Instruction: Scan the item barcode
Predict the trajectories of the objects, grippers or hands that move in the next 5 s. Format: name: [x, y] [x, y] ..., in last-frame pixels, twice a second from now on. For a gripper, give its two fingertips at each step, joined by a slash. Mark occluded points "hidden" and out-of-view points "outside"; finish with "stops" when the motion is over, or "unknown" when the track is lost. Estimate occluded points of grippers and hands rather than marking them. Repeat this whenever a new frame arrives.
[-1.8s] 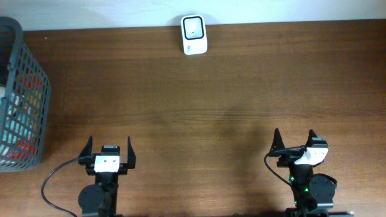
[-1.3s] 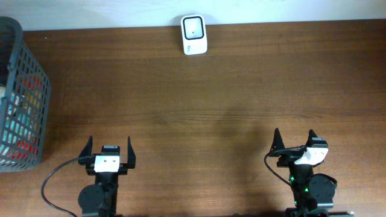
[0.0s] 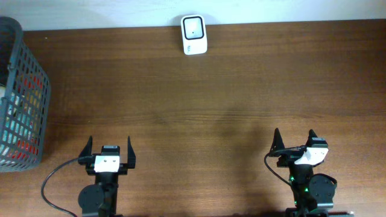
small teal tissue pack: hidden hidden hidden hidden hidden hidden hidden [185, 119] [192, 126] stops
teal wipes pouch: [17, 129] [17, 129] [17, 129] [17, 129] [17, 129] [17, 129] [17, 129] [17, 129] [17, 129] [28, 107] [43, 79]
robot's left gripper: [92, 137]/[126, 138] [92, 137]/[126, 138] [91, 132]/[127, 134] [84, 47]/[122, 54] outside outside outside [167, 93]/[167, 93] [72, 37]/[104, 29] [0, 134]/[18, 115] outside

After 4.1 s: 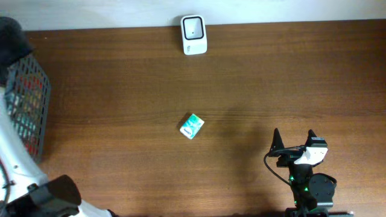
teal wipes pouch: [17, 129] [31, 101] [46, 74] [110, 90] [176, 119] stops
robot's left gripper: outside/[25, 36] [4, 136]/[22, 118] outside [172, 97]/[180, 98] outside/[8, 42] outside/[19, 93] outside [162, 102]/[166, 103] outside/[37, 33] outside/[7, 110] [1, 124]/[4, 122]

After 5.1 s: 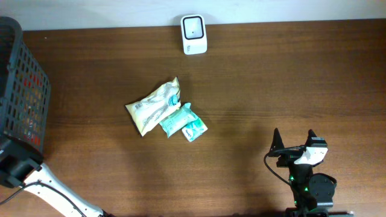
white tube with tan cap: hidden [23, 59] [80, 92] [125, 118] stops
orange spaghetti packet: [28, 113] [28, 113] [28, 113] [28, 113] [28, 113] [48, 108] [152, 81] [203, 94] [221, 111] stops
robot's left gripper: outside [21, 37]/[25, 36] [118, 110]/[126, 109] outside [7, 122]/[26, 107] [11, 106]/[12, 105] [109, 40]/[110, 39] [215, 90]/[238, 100] [78, 42]/[112, 47] stops
robot's right gripper: [277, 129]/[308, 130] [277, 129]/[308, 130] [277, 129]/[308, 130] [277, 129]/[308, 130] [277, 129]/[308, 130] [277, 129]/[308, 130] [277, 129]/[308, 130] [277, 129]/[308, 130] [275, 130]/[306, 130] [264, 110]/[290, 109] [226, 112]/[240, 123]

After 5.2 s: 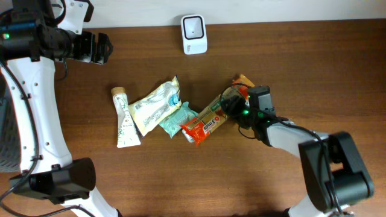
small teal tissue pack: [193, 131] [196, 141] stops
orange spaghetti packet: [218, 110] [257, 108] [241, 120] [240, 121] [244, 116] [236, 117] [228, 120] [222, 117] [239, 37] [203, 30] [206, 30]
robot's right gripper: [221, 103]/[230, 111] [256, 97]/[257, 97] [202, 125]/[220, 118] [243, 128]/[256, 129] [239, 135]/[240, 136] [232, 132]/[241, 127] [217, 136]/[239, 126] [223, 128]/[225, 128] [235, 54]/[236, 54] [213, 42]/[215, 41] [223, 48]/[225, 46]

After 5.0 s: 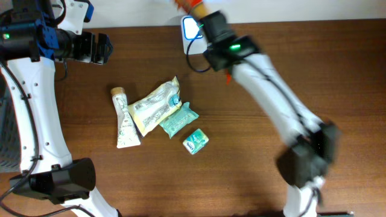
small teal tissue pack: [196, 141] [196, 141] [196, 141] [196, 141] [195, 143] [206, 122] [225, 118] [233, 116] [238, 115] [218, 94] [210, 69]
orange spaghetti packet: [206, 30] [293, 107] stops
robot's right gripper: [223, 48]/[225, 46] [287, 114]/[308, 111] [218, 112]/[234, 105] [202, 123]/[213, 115] [196, 133]/[197, 133] [216, 107]/[227, 102] [213, 118]/[227, 113] [230, 97]/[252, 102] [239, 112]/[246, 109] [221, 102]/[221, 102] [218, 55]/[218, 55]

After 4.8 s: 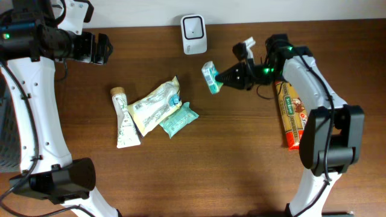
small teal tissue pack: [212, 77] [209, 57] hidden hidden hidden [296, 103] stops
teal wipes pouch: [179, 120] [179, 120] [179, 120] [179, 120] [179, 120] [179, 120] [179, 120] [182, 121] [213, 92] [213, 40] [199, 19]
robot's right gripper: [216, 78]/[216, 78] [213, 57]/[213, 57] [206, 2]/[206, 2] [195, 13]/[195, 13] [196, 17]/[196, 17] [288, 92]/[289, 92] [212, 85]/[235, 83] [178, 116]/[185, 114] [244, 70]/[244, 70] [205, 10]/[206, 10] [198, 14]/[198, 14]

